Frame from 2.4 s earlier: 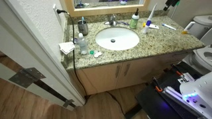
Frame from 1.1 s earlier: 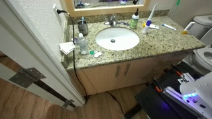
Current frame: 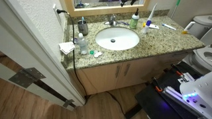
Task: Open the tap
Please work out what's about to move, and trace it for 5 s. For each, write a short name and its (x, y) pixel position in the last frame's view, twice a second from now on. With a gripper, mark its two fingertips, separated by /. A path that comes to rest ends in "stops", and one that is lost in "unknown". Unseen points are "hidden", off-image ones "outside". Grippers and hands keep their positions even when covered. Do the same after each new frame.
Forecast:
gripper: (131, 4)/(122, 6) (129, 8)/(121, 10) (125, 11)/(117, 12) (123, 12)/(115, 12) (120, 17)/(112, 17) (116, 17)/(110, 17) (114, 17)/(112, 17) (114, 13)/(112, 13) (114, 2)/(111, 1) (121, 10)/(114, 9) (122, 13)/(114, 14)

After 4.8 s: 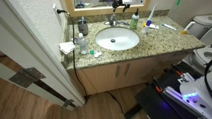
gripper: (123, 11)/(114, 12) (122, 14)/(113, 14) (119, 15)/(111, 15) (117, 15)/(111, 16) (114, 14)/(112, 15) (114, 14)/(112, 14) (114, 4)/(114, 4) (120, 9)/(115, 8) (122, 13)/(113, 12) (121, 15)/(113, 15) (120, 15)/(111, 15)

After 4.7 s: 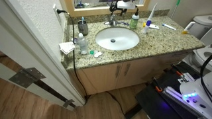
gripper: (120, 15)/(112, 15) (119, 16)/(111, 16) (115, 16)/(112, 16) (115, 15)/(112, 15) (114, 13)/(112, 12) (115, 6)/(112, 5) outside outside outside (107, 7)/outside (104, 10)/(96, 0)

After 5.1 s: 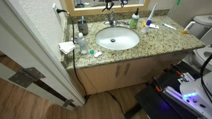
blue toothbrush: (83, 25) (83, 25) (83, 25) (83, 25) (83, 25) (83, 25) (83, 25) (82, 22) (80, 16) (84, 6) (102, 10)
gripper: (102, 12)/(95, 2) (98, 15)/(91, 6) (88, 25)/(84, 16) (87, 27)/(83, 18) (85, 28)/(82, 19) (83, 27)/(81, 21) (82, 25)/(82, 24) (82, 24)/(82, 23) (79, 14)/(79, 12) (82, 7)/(82, 5) (102, 11)/(101, 10)

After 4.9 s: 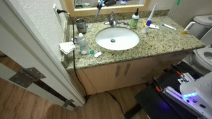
blue toothbrush: (99, 9) (118, 18) (128, 25) (146, 31) (150, 33) (152, 35) (154, 37) stops
white bottle with blue cap: (147, 27) (147, 27) (147, 27) (147, 27) (146, 27) (144, 28) (141, 29) (123, 35) (107, 42) (118, 43) (116, 43)
gripper: (99, 9)/(98, 8) (117, 18)/(116, 18) (127, 26)/(126, 26) (147, 31)/(146, 31) (149, 34)/(148, 34) (153, 39)/(153, 39) (150, 37)/(149, 35) (154, 30)/(148, 25) (162, 31)/(154, 25) (170, 37)/(162, 31) (171, 39)/(162, 33)

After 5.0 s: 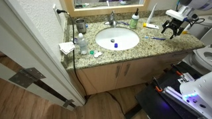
blue toothbrush: (155, 38) (155, 38) (155, 38) (155, 38) (155, 39) (154, 39) (153, 33) (148, 29) (144, 32) (138, 30) (138, 33)
white bottle with blue cap: (116, 43) (110, 42) stops
gripper: (171, 39)/(162, 33) (168, 40)/(161, 35) (167, 41)/(161, 36) (166, 42)/(161, 38) (163, 40)/(162, 39) (162, 40)/(162, 39) (160, 36)/(160, 36) (155, 32)/(154, 32) (153, 34)/(152, 34) (148, 31)/(147, 31) (145, 34)/(145, 34)

